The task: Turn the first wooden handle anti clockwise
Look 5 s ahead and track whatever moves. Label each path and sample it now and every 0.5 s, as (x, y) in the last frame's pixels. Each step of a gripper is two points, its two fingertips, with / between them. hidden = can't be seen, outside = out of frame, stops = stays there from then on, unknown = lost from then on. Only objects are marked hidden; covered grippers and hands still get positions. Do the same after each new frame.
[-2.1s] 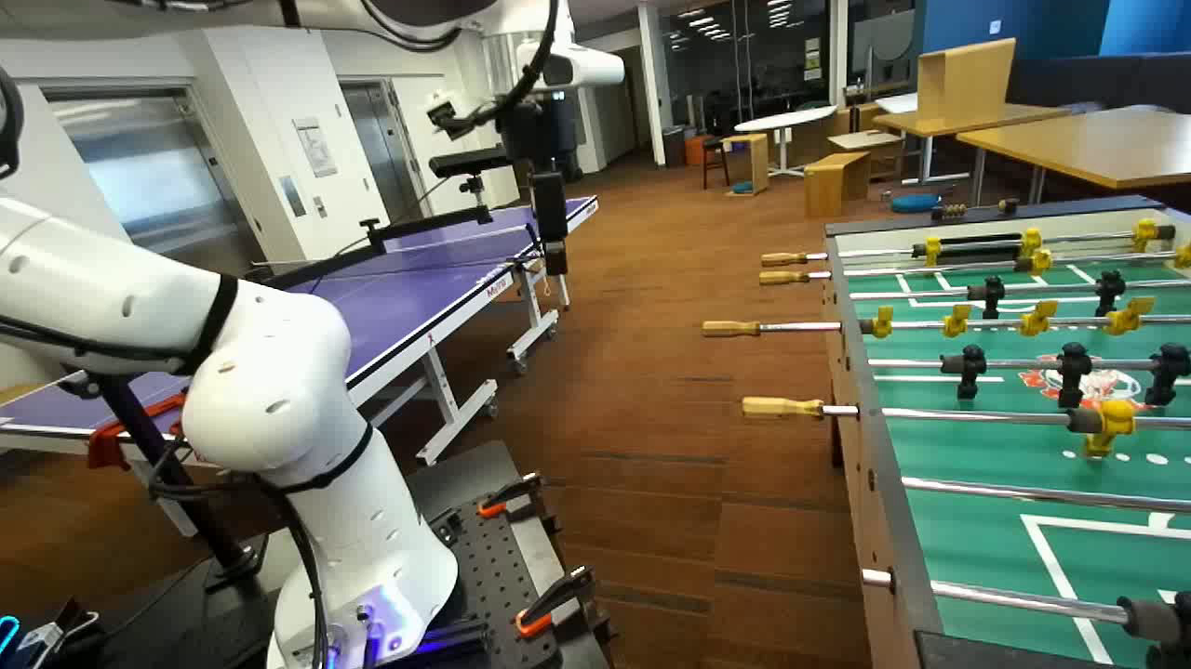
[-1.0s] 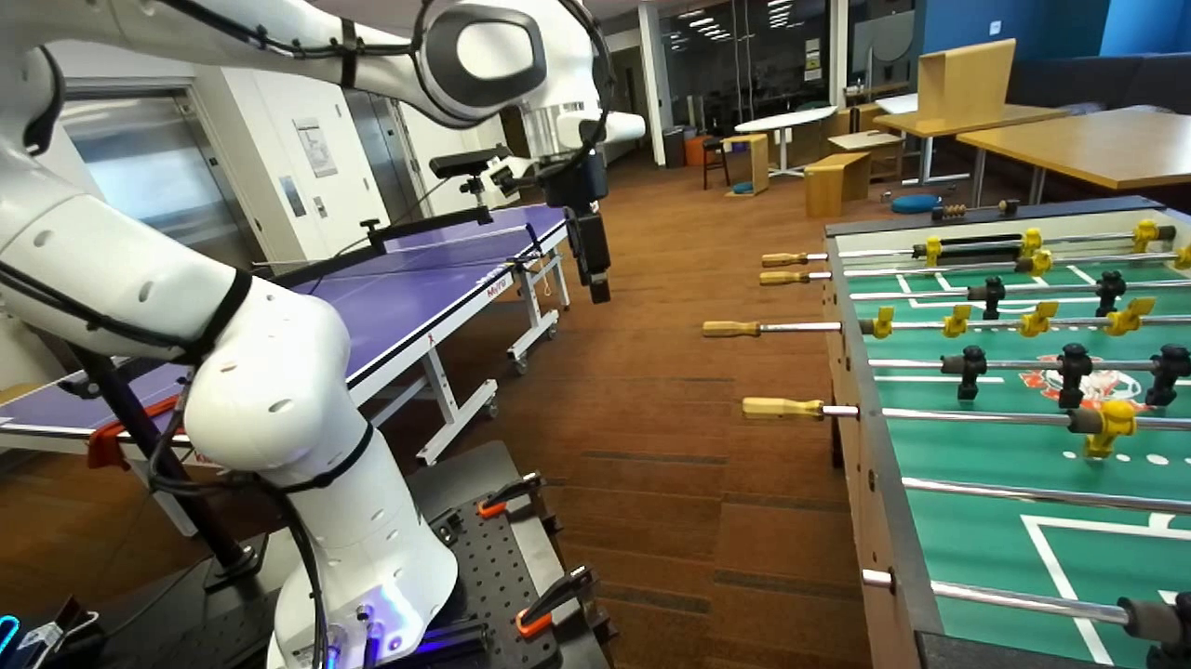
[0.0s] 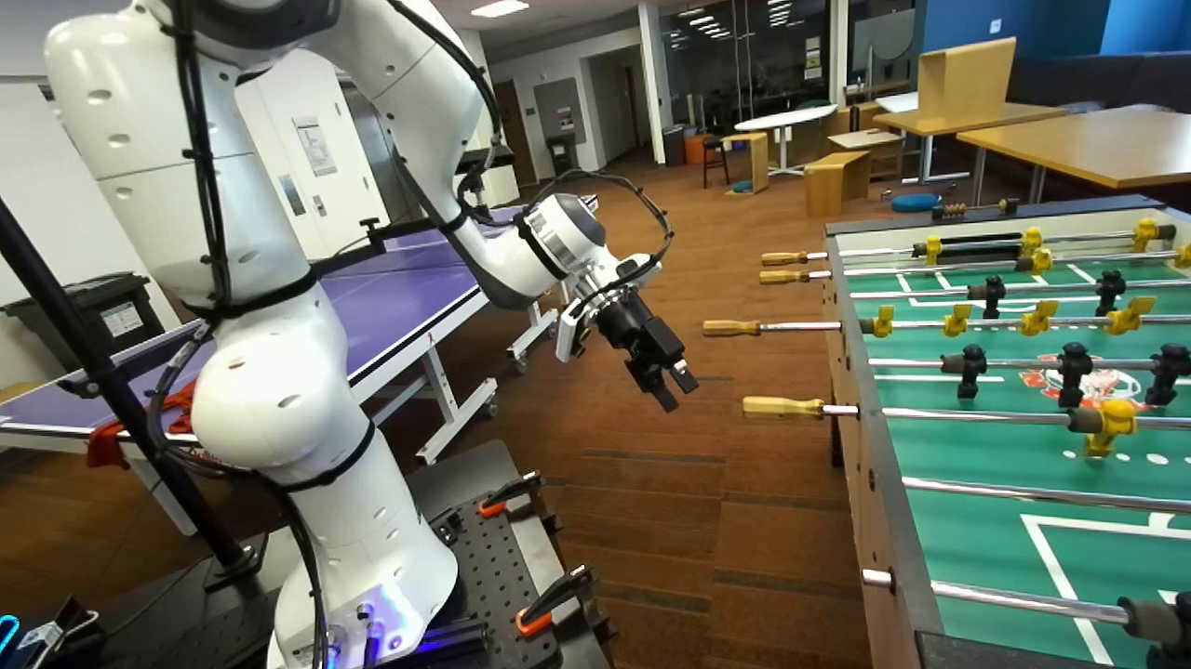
gripper: (692, 390)/(673, 407) (700, 406)/(679, 429) (710, 391)/(696, 425) (708, 399)/(709, 437) (728, 403)/(729, 439) (745, 394)/(745, 431) (753, 385)/(754, 423) (758, 392)/(759, 431) (768, 399)/(769, 422) stops

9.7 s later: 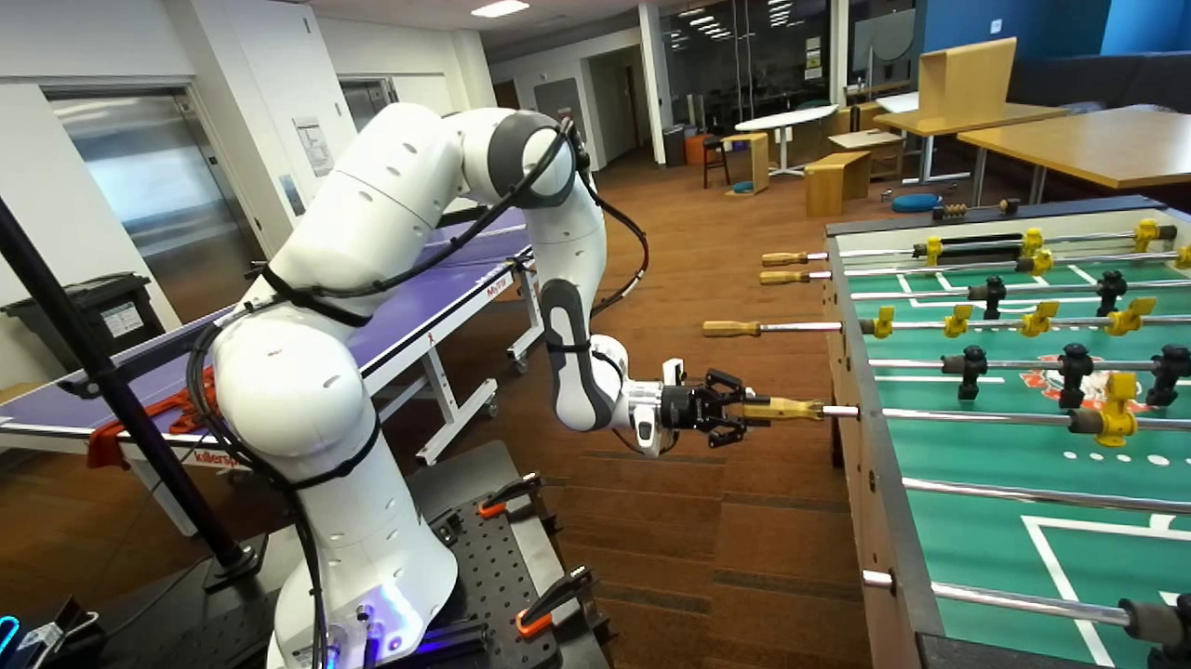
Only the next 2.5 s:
gripper: (769, 423)/(769, 402) (766, 422)/(767, 400) (741, 433)/(743, 388) (709, 411)/(713, 360) (703, 368)/(718, 319) (699, 330)/(722, 287)

